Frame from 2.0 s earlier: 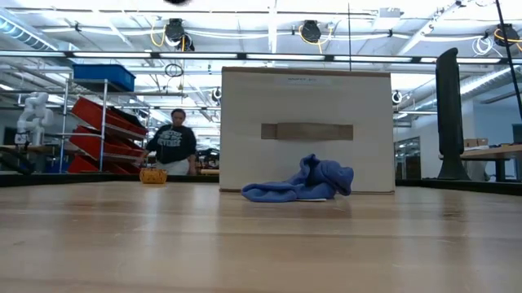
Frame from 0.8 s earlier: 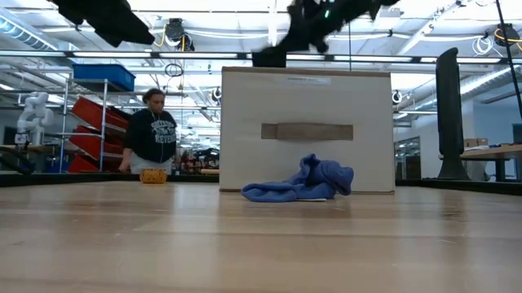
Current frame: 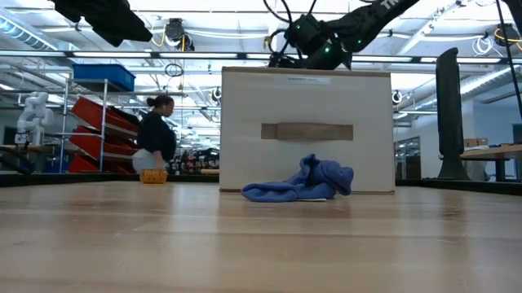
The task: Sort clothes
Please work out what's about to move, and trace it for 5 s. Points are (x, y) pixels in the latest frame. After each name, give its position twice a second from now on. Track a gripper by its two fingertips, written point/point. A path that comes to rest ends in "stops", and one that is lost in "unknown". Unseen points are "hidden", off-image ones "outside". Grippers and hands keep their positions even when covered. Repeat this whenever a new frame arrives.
blue cloth with white tag: (289, 190) (289, 190) (289, 190) (289, 190) (289, 190) (289, 190) (289, 190) (285, 190) (280, 190) (282, 142) (286, 83)
left gripper: (149, 41)/(152, 35) (149, 40)/(152, 34) (151, 36)/(153, 31) (158, 27)/(160, 21) (179, 45)/(182, 39) (214, 104)/(218, 98) (250, 163)/(255, 157) (260, 190)/(265, 184) (252, 195)/(258, 191) (235, 146)/(240, 141) (216, 82)/(220, 78)
right gripper: (282, 94)/(279, 90) (279, 59)/(273, 49) (274, 24)/(270, 15) (277, 19)/(276, 8) (294, 55)/(292, 35) (311, 87)/(307, 72) (327, 119)/(323, 110) (336, 127)/(331, 120) (339, 119)/(334, 113) (338, 88)/(333, 82) (337, 52)/(331, 46)

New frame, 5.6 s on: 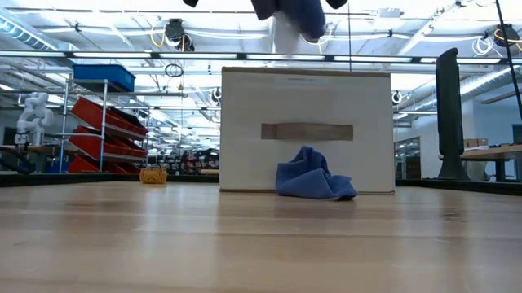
blue cloth with white tag: (291, 11) (280, 15) (268, 20) hidden hidden hidden hidden hidden hidden hidden hidden
left gripper: (193, 7)/(197, 2) (188, 4)/(192, 1) (184, 2)/(187, 0) (177, 9)/(180, 5) (171, 15)/(174, 10) (169, 18)/(171, 12) (169, 18)/(171, 12) (169, 19)/(171, 13) (194, 50)/(197, 41) (261, 102)/(265, 92) (309, 133)/(312, 121)
right gripper: (335, 8)/(329, 2) (337, 9)/(330, 2) (338, 9)/(332, 2) (328, 36)/(323, 30) (317, 63)/(315, 58) (322, 84)/(318, 78) (329, 84)/(321, 76) (323, 45)/(315, 33) (312, 16)/(315, 0) outside outside

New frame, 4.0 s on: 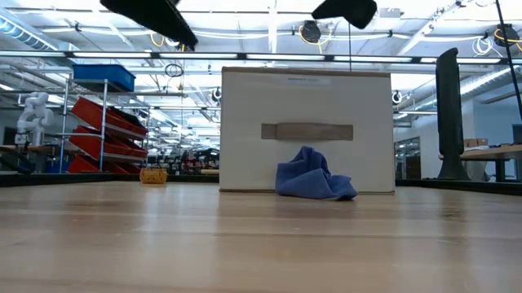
blue sock: (312, 177) (312, 177) (312, 177) (312, 178) (309, 179) (312, 151) (306, 78) (294, 37) (296, 45) (309, 36) (308, 32)
left gripper: (194, 50)/(197, 41) (261, 102)/(265, 92) (309, 133)/(312, 121) (315, 151)/(316, 133) (307, 177)/(308, 159) (307, 122)/(311, 112) outside outside outside outside outside
right gripper: (312, 16)/(315, 0) outside outside outside outside outside outside outside (288, 8)/(290, 0) (296, 4)/(297, 0) (297, 7)/(297, 4)

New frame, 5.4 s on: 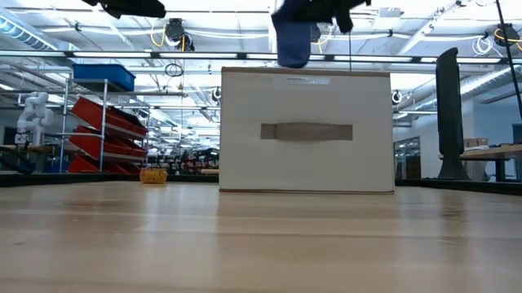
left gripper: (164, 16)/(163, 7) (164, 12)/(164, 4) (163, 12)/(163, 3) outside outside outside outside outside (112, 6)/(107, 0) (115, 15)/(108, 4) (126, 26)/(119, 14)
right gripper: (292, 17)/(292, 11) (300, 71)/(298, 65) (304, 92)/(296, 84) (305, 83)/(291, 74) (314, 43)/(307, 34) (323, 9)/(326, 0) outside outside (384, 42)/(390, 18) (389, 55)/(397, 32) (389, 59)/(399, 36)

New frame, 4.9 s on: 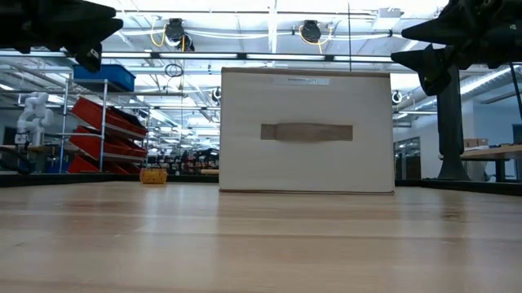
left gripper: (123, 24)/(116, 11) (135, 34)/(130, 24) (142, 50)/(137, 40) (144, 63)/(139, 55) (143, 81)/(139, 73) (143, 96)/(139, 88) stops
right gripper: (391, 57)/(401, 33) (384, 68)/(391, 48) (383, 72)/(390, 55) (384, 72)/(391, 56) (384, 72)/(391, 59) (384, 69)/(392, 57) (385, 58)/(393, 44) (385, 65)/(394, 51) (390, 77)/(402, 64) (396, 91)/(410, 78) (402, 96)/(418, 84)

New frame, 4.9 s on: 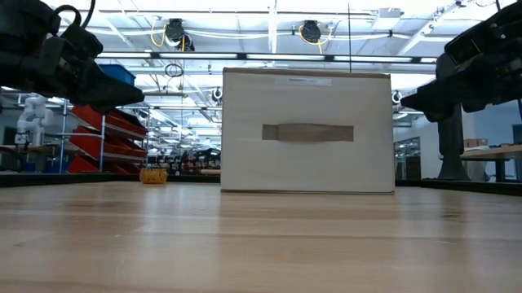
right gripper: (400, 102)/(417, 90) (406, 75)/(424, 60) (408, 70)/(427, 56) stops

